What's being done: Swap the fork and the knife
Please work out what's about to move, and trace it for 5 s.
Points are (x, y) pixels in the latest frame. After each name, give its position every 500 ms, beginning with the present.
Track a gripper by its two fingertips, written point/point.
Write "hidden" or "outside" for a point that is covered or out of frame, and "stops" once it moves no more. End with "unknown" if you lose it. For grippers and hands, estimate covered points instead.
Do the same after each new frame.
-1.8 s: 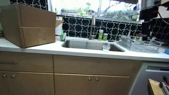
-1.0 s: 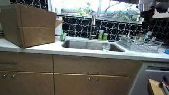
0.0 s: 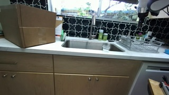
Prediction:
silver fork: (128, 36) (128, 36) (128, 36) (128, 36) (129, 36) (130, 36) (130, 35) (131, 34) (132, 33) (134, 32) (135, 31)
metal knife: (121, 39) (121, 39) (121, 39) (121, 39) (121, 39) (121, 39) (121, 39) (122, 39) (123, 38) stops
gripper: (143, 23)/(140, 29) (136, 28)/(135, 32) (131, 30)/(130, 35) (130, 32)/(129, 35) (130, 33)/(130, 34) (131, 32)/(130, 33) (133, 32)/(133, 32) (134, 31)/(134, 31) (137, 29)/(137, 29) (142, 26)/(141, 26) (144, 25)/(144, 26)

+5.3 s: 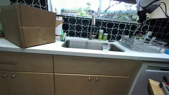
silver fork: (136, 30) (132, 30) (131, 31) (130, 33) (130, 34) (129, 36) stops
gripper: (142, 25)/(142, 25) (137, 25)/(137, 25) (136, 27)/(136, 27) (137, 28)/(137, 28) (135, 30)/(135, 30) (136, 29)/(133, 30) (135, 26)/(130, 28) (134, 27)/(129, 28) (130, 31)/(124, 31) (127, 33)/(121, 31) (123, 33)/(121, 32)

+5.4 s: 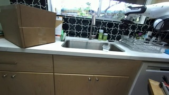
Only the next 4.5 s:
metal knife: (123, 37) (123, 37) (123, 35) (124, 31) (126, 26) (127, 27) (128, 28) (127, 32) (127, 36) (127, 37)
gripper: (123, 34)/(120, 33) (123, 34)/(121, 33) (124, 31)/(123, 31) (124, 28)/(124, 28) (127, 24)/(127, 24) (129, 23)/(129, 23) (129, 25)/(129, 25) (128, 28)/(127, 28) (130, 29)/(126, 29) (134, 26)/(126, 25)

